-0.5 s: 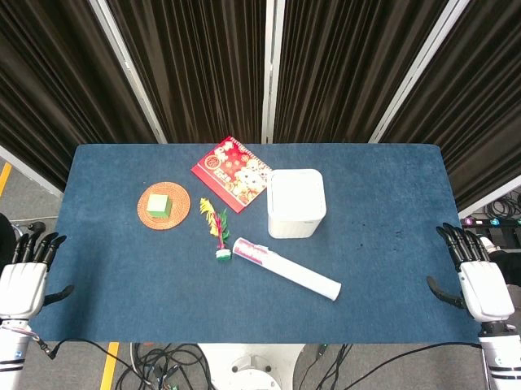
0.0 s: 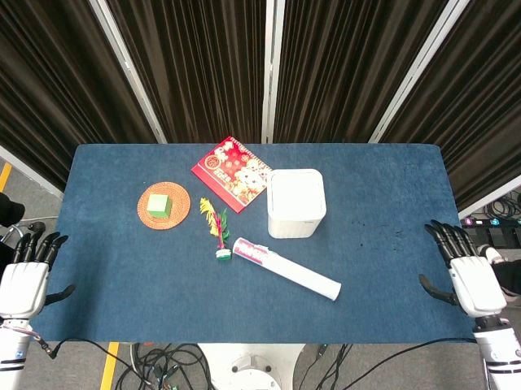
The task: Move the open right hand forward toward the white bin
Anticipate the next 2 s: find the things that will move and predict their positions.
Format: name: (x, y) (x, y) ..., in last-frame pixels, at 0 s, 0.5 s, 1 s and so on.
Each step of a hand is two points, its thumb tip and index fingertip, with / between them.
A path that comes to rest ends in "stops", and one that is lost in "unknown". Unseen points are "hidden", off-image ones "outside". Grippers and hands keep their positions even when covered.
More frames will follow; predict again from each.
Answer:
right robot hand: (421, 275)/(425, 226) (351, 243)/(335, 197) (316, 233)/(299, 202) (325, 226)/(310, 194) (352, 219)/(340, 177)

